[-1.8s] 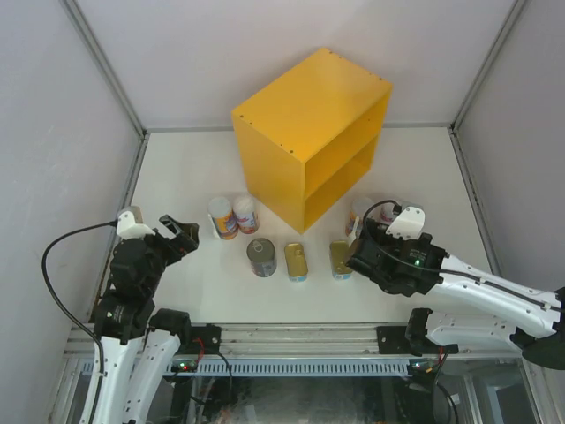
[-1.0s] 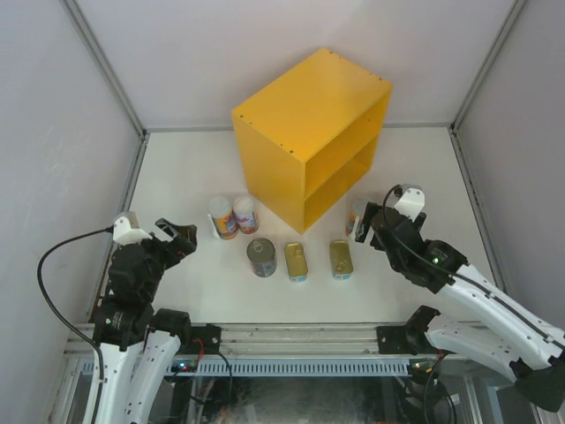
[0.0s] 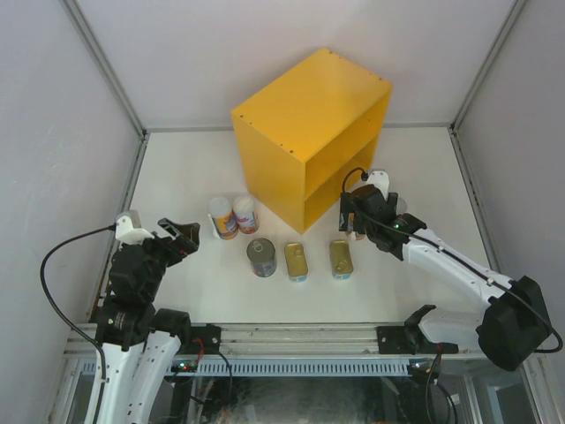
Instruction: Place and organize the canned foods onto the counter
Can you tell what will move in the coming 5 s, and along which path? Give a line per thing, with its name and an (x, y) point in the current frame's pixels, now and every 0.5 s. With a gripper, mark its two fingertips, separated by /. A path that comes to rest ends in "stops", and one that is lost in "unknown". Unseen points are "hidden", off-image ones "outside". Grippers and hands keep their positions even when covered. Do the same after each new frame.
tall orange can with spoon: (358, 218) (358, 219) (358, 220) (358, 221) (362, 214) (364, 195) (362, 172) (350, 146) (332, 123) (327, 100) (326, 80)
robot's left gripper: (172, 237)/(196, 224) (170, 236)/(196, 224) (168, 240)/(195, 228) (166, 241)/(193, 228) (166, 241)/(193, 229) (166, 241)/(192, 228) (169, 238)/(195, 225) (169, 237)/(195, 224) (173, 233)/(198, 220) (176, 227)/(200, 213) (178, 220)/(201, 206)
robot's right gripper: (347, 218)/(378, 219) (350, 214)/(373, 214) (347, 212)/(369, 211) (348, 216)/(370, 213) (356, 211)/(379, 208) (356, 192)/(381, 186) (355, 164)/(384, 157) (337, 139)/(367, 129) (319, 114)/(348, 103) (314, 87)/(342, 79) (319, 63)/(344, 58)

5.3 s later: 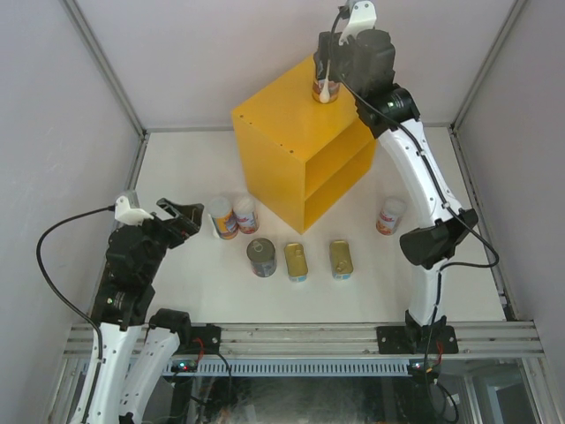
tall orange can with spoon: (328, 69) (319, 61) (319, 61) (319, 61) (320, 60) (324, 54) (326, 44) stops
robot's left gripper: (179, 218)/(201, 205) (180, 222)/(202, 210) (183, 223)/(205, 212) (182, 223)/(204, 213) (184, 225)/(204, 214) (186, 219)/(207, 208) (188, 216)/(207, 205) (187, 216)/(207, 204) (187, 221)/(206, 209) (185, 232)/(205, 218) (194, 231)/(219, 219)
robot's right gripper: (317, 55)/(342, 51) (306, 48)/(330, 43) (303, 49)/(336, 43) (299, 64)/(334, 57) (310, 73)/(332, 69) (317, 65)/(339, 62) (317, 54)/(338, 52) (311, 60)/(341, 57) (308, 70)/(339, 66) (318, 81)/(354, 78) (351, 115)/(389, 114)

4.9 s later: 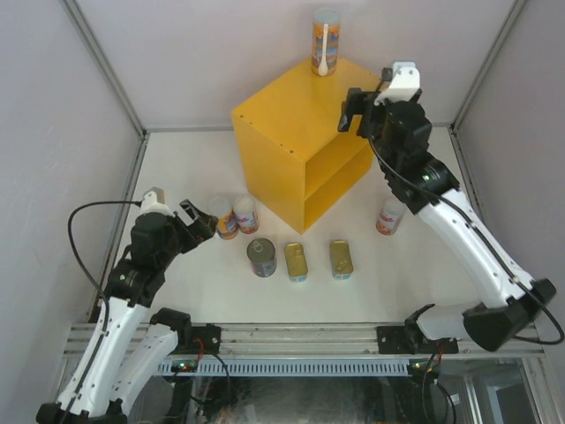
robot's left gripper: (192, 232)/(216, 219) (198, 227)/(225, 217) (204, 219)/(232, 210) (208, 219)/(236, 212) (206, 217)/(234, 210) (204, 217)/(232, 210) (203, 215)/(229, 208) (198, 216)/(224, 207) (204, 218)/(227, 209) (205, 216)/(225, 208) (202, 220)/(223, 213)
robot's right gripper: (343, 104)/(381, 103) (359, 138)/(397, 138) (360, 151)/(396, 151) (359, 153)/(395, 153) (359, 155)/(395, 154) stops

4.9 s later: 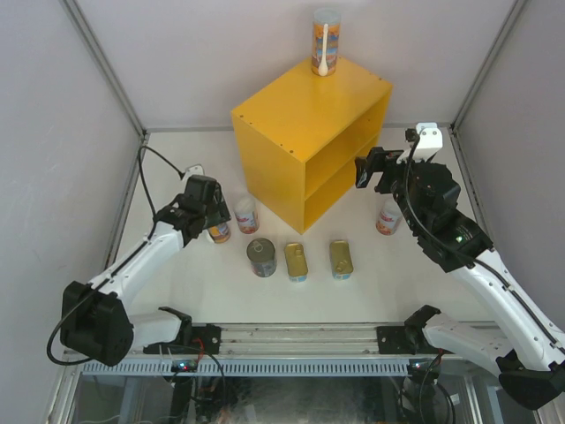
tall orange can with spoon: (215, 221) (210, 211) (214, 183) (238, 174) (256, 180) (270, 189) (273, 189) (273, 187) (274, 187) (275, 194) (285, 178)
robot's left gripper: (203, 220)/(223, 213) (197, 213)/(220, 210) (198, 176)/(223, 179) (223, 165)/(245, 173) (248, 175)/(266, 188) (258, 180)/(275, 196) (264, 183)/(279, 200) (262, 181)/(279, 197) (261, 177)/(279, 193) (248, 148)/(270, 174) (224, 145)/(253, 162)
robot's right gripper: (357, 158)/(392, 157) (348, 165)/(382, 160) (313, 189)/(343, 168) (275, 219)/(299, 187) (266, 215)/(290, 181) (264, 214)/(288, 179) (264, 210)/(280, 185) (265, 208)/(280, 182) (264, 206)/(279, 181) (269, 215)/(284, 190) (277, 201)/(293, 178)

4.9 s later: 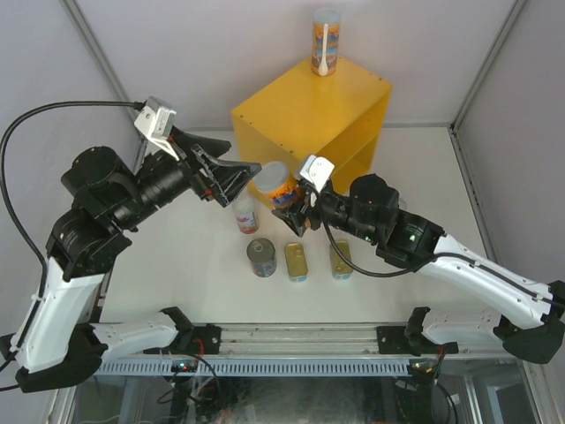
tall orange can with spoon: (280, 188) (311, 131) (333, 89) (344, 73) (349, 66) (355, 63) (361, 61) stops
robot's left gripper: (231, 144)/(258, 163) (206, 152)/(238, 163) (204, 170)/(237, 178) (201, 182)/(234, 189) (195, 181)/(228, 187) (194, 185)/(227, 192) (193, 190)/(225, 196) (195, 194)/(227, 199) (197, 196)/(228, 200) (198, 196)/(229, 199) (204, 201)/(234, 203)
robot's right gripper: (275, 207)/(290, 183) (297, 150)/(318, 130) (318, 97)/(340, 85) (334, 72)/(355, 64) (334, 70)/(354, 63) (342, 69)/(363, 61) (351, 66)/(371, 59) (348, 65)/(368, 58) (343, 60)/(371, 51) (345, 61)/(374, 52) (351, 68)/(381, 58)

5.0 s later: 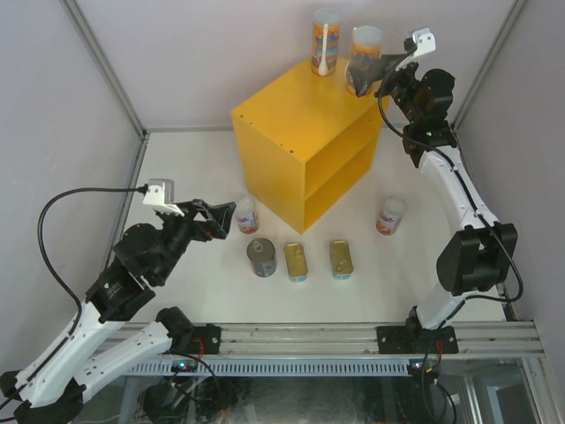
small white and red can: (390, 216) (390, 216) (390, 216) (390, 216) (390, 216) (390, 216) (390, 216) (390, 216) (392, 218) (390, 205) (380, 159)
robot's left gripper: (204, 201)/(234, 202) (196, 217)/(222, 209) (207, 224)/(233, 213) (210, 228)/(236, 217) (211, 225)/(237, 213) (209, 223)/(235, 211) (209, 221)/(234, 209) (209, 225)/(233, 213) stops
robot's right gripper: (351, 67)/(381, 57) (354, 90)/(389, 79) (370, 164)/(408, 161) (388, 205)/(424, 214) (392, 212)/(426, 223) (383, 207)/(415, 216) (381, 206)/(410, 215) (386, 209)/(402, 214) (385, 214)/(406, 219) (383, 197)/(406, 201) (374, 146)/(401, 147)

